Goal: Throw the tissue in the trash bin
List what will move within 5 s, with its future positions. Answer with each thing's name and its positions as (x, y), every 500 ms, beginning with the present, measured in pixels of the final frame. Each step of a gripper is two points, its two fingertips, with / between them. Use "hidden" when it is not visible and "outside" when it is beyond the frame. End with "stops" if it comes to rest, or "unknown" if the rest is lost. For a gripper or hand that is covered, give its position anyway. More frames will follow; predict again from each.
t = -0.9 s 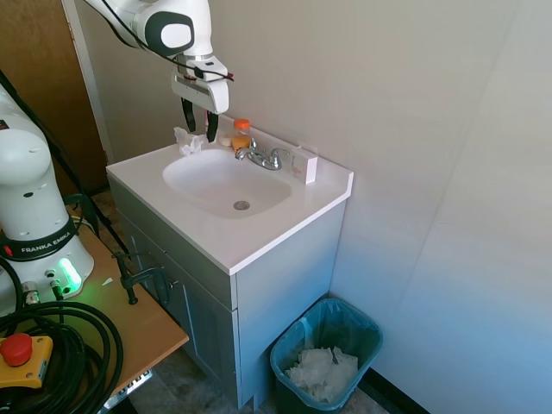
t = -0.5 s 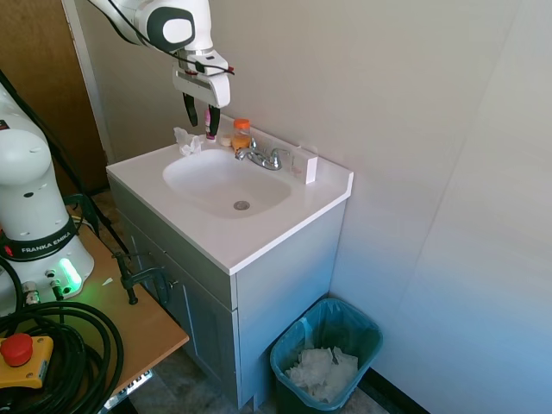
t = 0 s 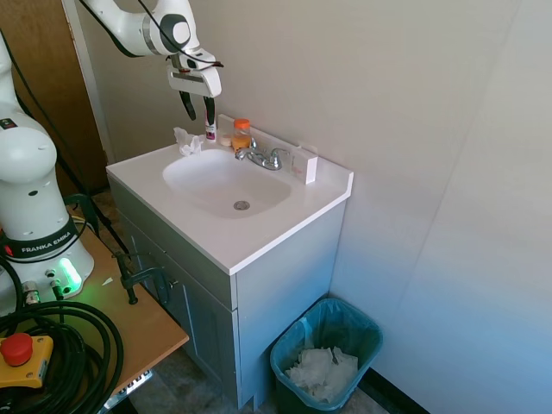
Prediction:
crumpled white tissue: (188, 142) (188, 143) (185, 144) (187, 144) (189, 144) (188, 136) (188, 127) (193, 118) (280, 101) (345, 151) (373, 223)
robot gripper: (193, 119)/(211, 124) (180, 126)/(198, 132) (179, 137)/(197, 142) (185, 143)/(202, 150) (188, 144)/(200, 150) (188, 134)/(198, 139) (189, 124)/(195, 127) (195, 114)/(199, 116) (282, 103)/(285, 105) (344, 156)/(346, 160) (372, 226)/(374, 230)

